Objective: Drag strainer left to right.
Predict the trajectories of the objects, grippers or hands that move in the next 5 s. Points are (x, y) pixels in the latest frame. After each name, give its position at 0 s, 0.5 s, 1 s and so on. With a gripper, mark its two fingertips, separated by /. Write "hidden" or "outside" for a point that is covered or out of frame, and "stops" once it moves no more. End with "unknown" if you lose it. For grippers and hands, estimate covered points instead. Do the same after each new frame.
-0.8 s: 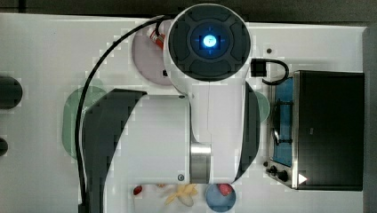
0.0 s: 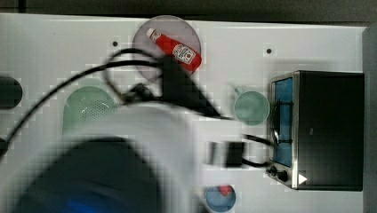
green oval strainer: (91, 124) (91, 124) (91, 124) (91, 124) (91, 124) (92, 124) (93, 123) (115, 124) (141, 124) (168, 123) (189, 126)
gripper: (181, 140)/(149, 102) (70, 148)/(49, 115) (46, 153)/(37, 121) (78, 144)/(77, 117) (95, 139)/(97, 115) (107, 136)/(108, 113) (111, 135)/(112, 112) (130, 141)/(132, 117) (160, 132)/(161, 109) (187, 131)/(187, 108) (206, 136)/(205, 112)

